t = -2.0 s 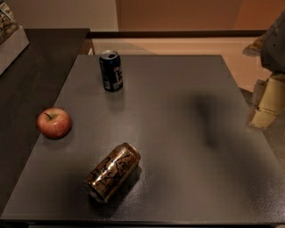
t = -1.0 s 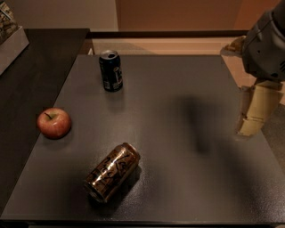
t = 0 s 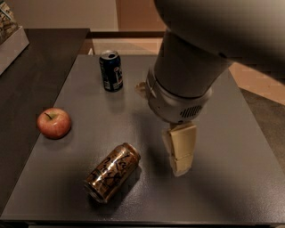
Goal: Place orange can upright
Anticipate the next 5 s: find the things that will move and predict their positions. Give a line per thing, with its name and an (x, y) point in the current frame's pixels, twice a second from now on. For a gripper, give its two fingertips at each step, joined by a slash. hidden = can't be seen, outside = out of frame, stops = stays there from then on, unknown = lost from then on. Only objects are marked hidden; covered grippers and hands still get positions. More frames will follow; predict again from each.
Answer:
orange can: (112, 173) (112, 173) (112, 173) (112, 173) (110, 172) (107, 170) (102, 163) (99, 141) (101, 118) (104, 101) (101, 99)
robot gripper: (137, 88)/(180, 174) (107, 107)/(157, 183) (93, 130)/(143, 191) (94, 137)/(145, 191) (97, 142)/(140, 185) (101, 147)/(132, 175) (100, 142)/(125, 165) (96, 121)/(121, 143) (97, 96)/(124, 120) (98, 77)/(127, 105) (94, 74)/(125, 102)

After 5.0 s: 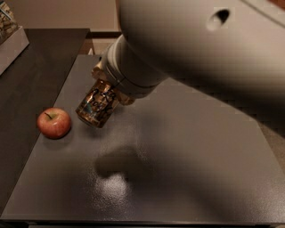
orange can: (101, 99) (110, 93) (126, 83) (141, 80) (156, 81) (164, 86) (173, 90) (179, 95) (182, 101) (183, 105) (182, 107)
robot gripper: (94, 74)/(125, 102) (101, 68)/(133, 94) (116, 59)/(149, 82) (130, 56)/(162, 75) (143, 61)/(174, 71) (150, 69)/(182, 75) (158, 77)/(189, 77) (164, 83)/(196, 84) (166, 90)/(198, 90) (168, 93)/(199, 94) (167, 96)/(198, 98)

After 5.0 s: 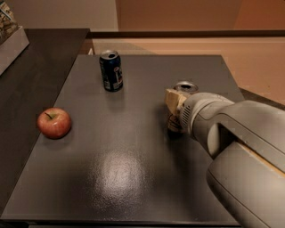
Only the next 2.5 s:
orange can: (182, 107) (179, 113) stops
robot gripper: (167, 96)/(198, 98) (151, 97)/(211, 101) (144, 98)/(215, 102) (142, 99)/(214, 102) (140, 103)/(213, 104) (139, 106)/(213, 105)

